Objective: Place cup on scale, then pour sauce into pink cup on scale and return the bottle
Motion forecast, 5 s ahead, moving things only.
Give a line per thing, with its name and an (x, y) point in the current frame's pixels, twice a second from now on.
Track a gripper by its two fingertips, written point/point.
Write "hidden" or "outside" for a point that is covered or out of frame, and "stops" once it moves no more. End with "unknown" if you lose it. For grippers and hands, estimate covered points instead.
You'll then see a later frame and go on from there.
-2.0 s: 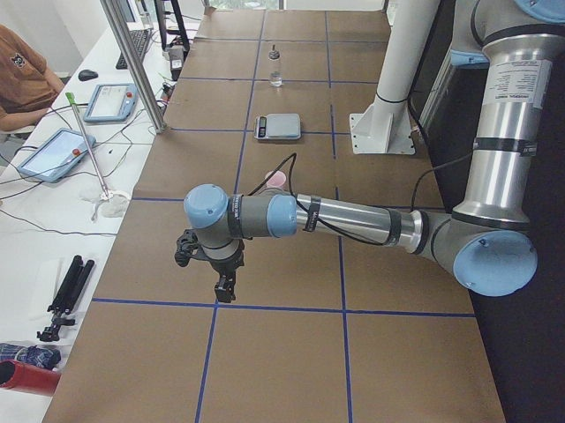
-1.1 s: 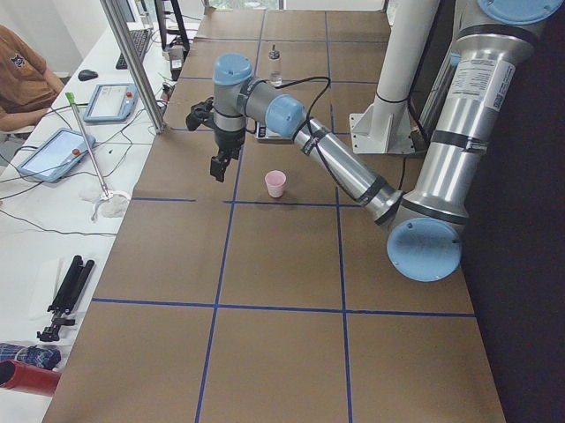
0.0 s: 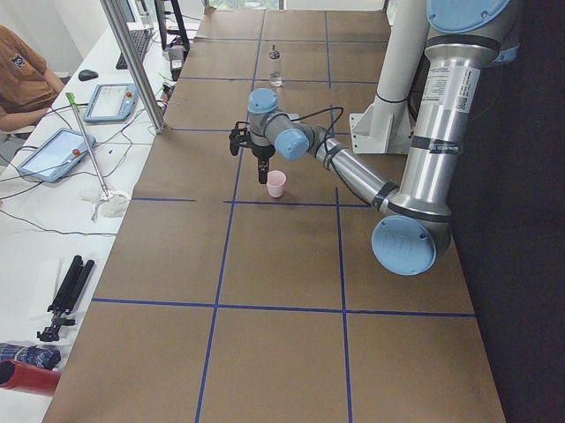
pink cup: (275, 183) (275, 183) (275, 183) (275, 183) (275, 183) (275, 183) (275, 182) (275, 176) (276, 153) (276, 126) (279, 116)
robot's left gripper: (264, 184)/(265, 163) (273, 190)/(273, 171) (275, 194)/(275, 175) (277, 197)/(277, 179) (277, 197)/(277, 180) (276, 196)/(276, 183) (276, 191)/(276, 190) (277, 183)/(277, 183) (278, 168)/(278, 167) (277, 132)/(277, 131) (287, 114)/(286, 114)

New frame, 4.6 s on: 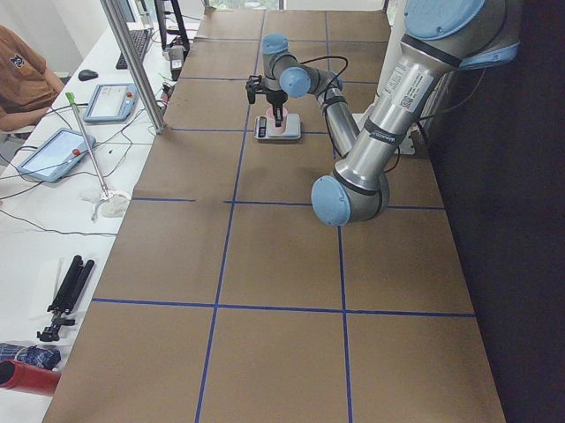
pink cup: (276, 121) (280, 115) (284, 108) (282, 109) (282, 110) (282, 110) (281, 112) stops
robot's left gripper: (279, 128)/(279, 127) (287, 113)/(287, 113) (288, 114)/(288, 113) (286, 115)/(286, 115) (286, 115)/(286, 115) (286, 116)/(286, 115) (284, 117)/(284, 116) (283, 118)/(283, 117) (284, 120)/(283, 119) (285, 122)/(282, 116) (287, 118)/(282, 104)
robot's right gripper: outside (275, 1)/outside (280, 3)/outside (290, 5)/(292, 0) (295, 13)/(297, 7) (299, 22)/(300, 15) (300, 25)/(301, 18) (300, 25)/(301, 18) (301, 28)/(302, 20) (302, 30)/(302, 23) (303, 34)/(303, 26)

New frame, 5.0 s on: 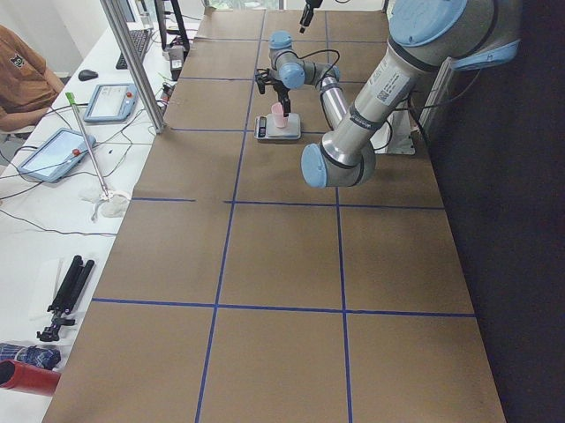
robot's left gripper: (287, 117)/(282, 103) (285, 114)/(283, 99) (286, 119)/(284, 103) (284, 124)/(283, 108) (281, 125)/(279, 108) (279, 124)/(278, 108) (275, 125)/(275, 109) (273, 125)/(272, 109) (265, 131)/(267, 115) (258, 139)/(261, 123) (257, 139)/(260, 123)
robot's right gripper: (303, 34)/(303, 26) (303, 45)/(303, 37) (299, 57)/(299, 49) (291, 66)/(291, 57) (289, 72)/(289, 62) (287, 73)/(287, 62) (287, 76)/(286, 65) (284, 75)/(283, 64) (280, 73)/(280, 62) (278, 75)/(278, 64) (275, 78)/(276, 66)

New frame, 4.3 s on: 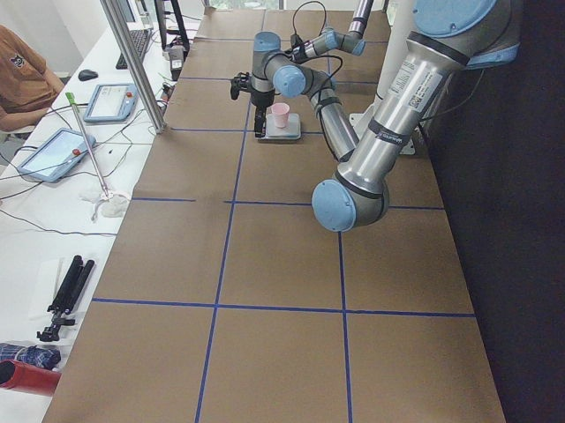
clear glass sauce bottle: hidden hidden hidden hidden hidden hidden hidden (268, 56) (271, 59) (275, 62) (274, 66)
robot's left gripper: (259, 138)/(262, 122) (257, 139)/(260, 123) (256, 139)/(260, 123) (256, 136)/(259, 120) (244, 150)/(252, 135) (237, 182)/(251, 167) (222, 231)/(242, 213) (217, 263)/(238, 243) (219, 279)/(239, 258) stops
robot's right gripper: (278, 75)/(278, 63) (277, 77)/(277, 65) (274, 78)/(275, 67) (272, 75)/(272, 68) (270, 73)/(269, 65) (267, 70)/(266, 60) (266, 68)/(264, 55) (266, 64)/(264, 51) (273, 69)/(272, 55) (277, 73)/(276, 59) (272, 73)/(271, 59)

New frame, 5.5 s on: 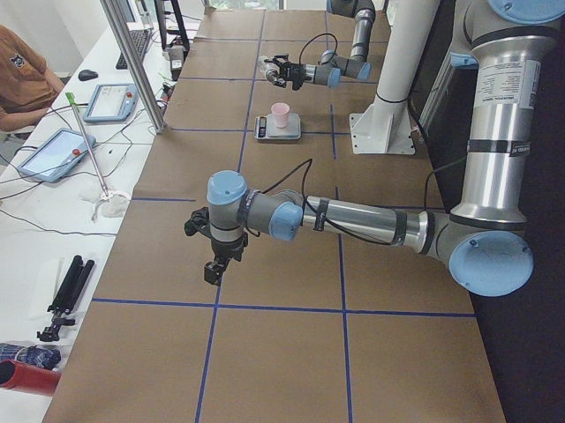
robot's left gripper: (217, 283)/(237, 261) (217, 283)/(236, 261) (216, 283)/(236, 260) (216, 282)/(235, 260) (216, 282)/(235, 260) (215, 281)/(235, 258) (217, 276)/(236, 254) (217, 275)/(236, 253) (215, 273)/(235, 251) (213, 267)/(233, 246) (211, 264)/(232, 243)

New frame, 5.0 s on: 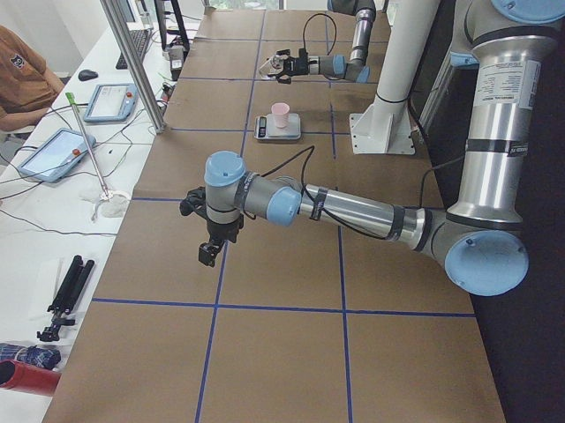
clear glass sauce bottle: (270, 66) (263, 66) (257, 64) (256, 58) (260, 54) (264, 53) (267, 53) (269, 55) (271, 57) (273, 60) (275, 62)
robot's left gripper: (211, 264)/(232, 243) (211, 262)/(231, 241) (210, 257)/(230, 237) stops
robot's right gripper: (269, 76)/(268, 62) (262, 78)/(260, 64) (255, 74)/(252, 61) (254, 70)/(250, 57) (260, 64)/(256, 53) (264, 61)/(261, 52) (267, 61)/(265, 53) (268, 63)/(268, 56) (270, 65)/(270, 58) (273, 69)/(273, 62) (275, 71)/(275, 64)

